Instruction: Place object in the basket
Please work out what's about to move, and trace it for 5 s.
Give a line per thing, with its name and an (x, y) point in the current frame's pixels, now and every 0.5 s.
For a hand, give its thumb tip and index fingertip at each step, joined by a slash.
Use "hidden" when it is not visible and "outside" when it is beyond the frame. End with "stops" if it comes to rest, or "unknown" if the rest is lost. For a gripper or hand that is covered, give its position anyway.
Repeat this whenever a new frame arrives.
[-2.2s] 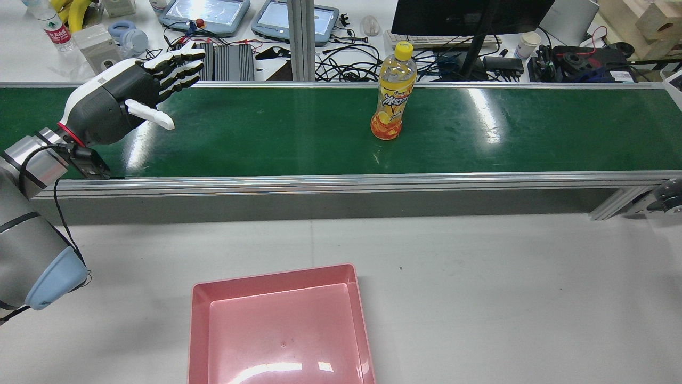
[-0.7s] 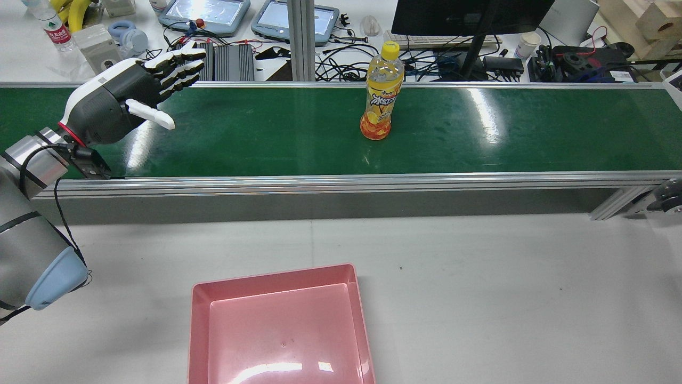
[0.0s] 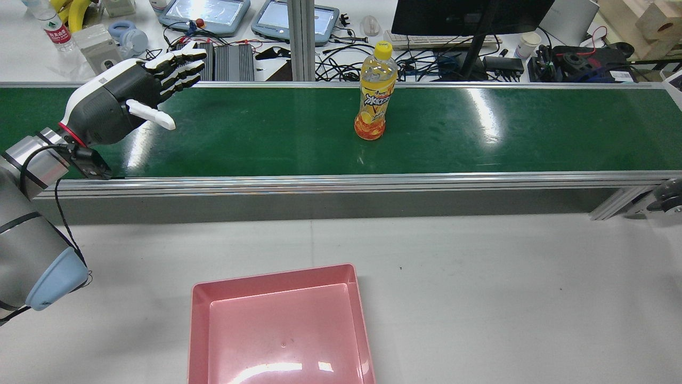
yellow-capped iced tea bottle: (375, 94) (374, 94) (368, 94) (365, 94) (361, 93) (357, 93) (352, 93) (347, 93) (344, 93) (340, 93) (336, 93)

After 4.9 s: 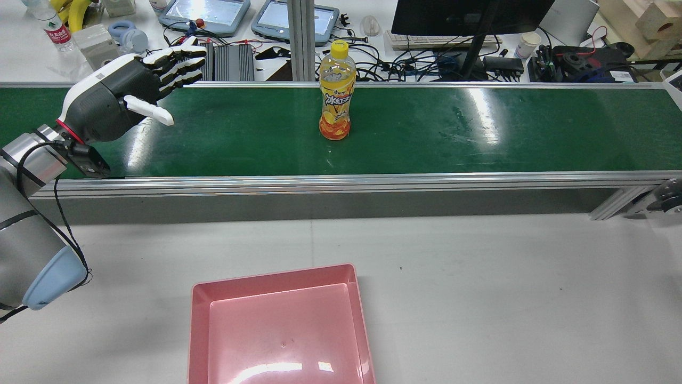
yellow-capped iced tea bottle: (337, 93) (334, 93) (330, 93) (324, 93) (320, 93) (317, 93) (313, 93) (308, 93) (304, 93) (301, 93) (296, 92)
five-fingered robot hand: (172, 123)/(205, 50) (173, 122)/(206, 49) (172, 117)/(205, 44) (180, 114)/(209, 40) (190, 103)/(216, 29) (200, 101)/(222, 27) (225, 108)/(244, 37) (259, 115)/(275, 49) (274, 117)/(289, 52) (286, 117)/(300, 54) (299, 115)/(317, 57)

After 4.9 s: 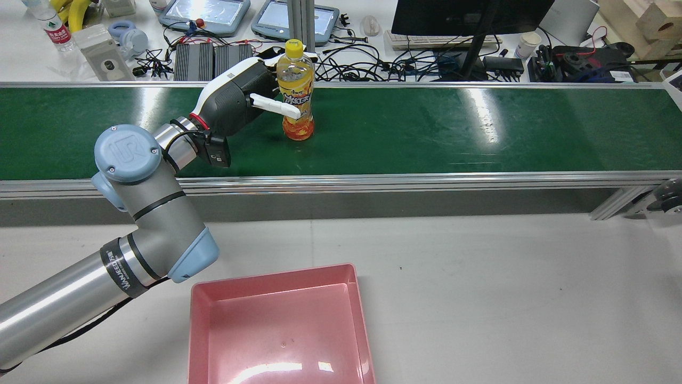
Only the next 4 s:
yellow-capped iced tea bottle: (296, 92) (295, 92) (296, 109) (296, 130) (292, 162) (288, 193) (286, 225) (286, 257) (286, 289)
five-fingered robot hand: (298, 115)/(317, 57) (303, 113)/(319, 60) (306, 123)/(320, 96) (306, 141)/(320, 131) (300, 176)/(316, 166) (294, 212)/(312, 200) (280, 221)/(317, 206) (259, 212)/(328, 192) (239, 204)/(339, 178)

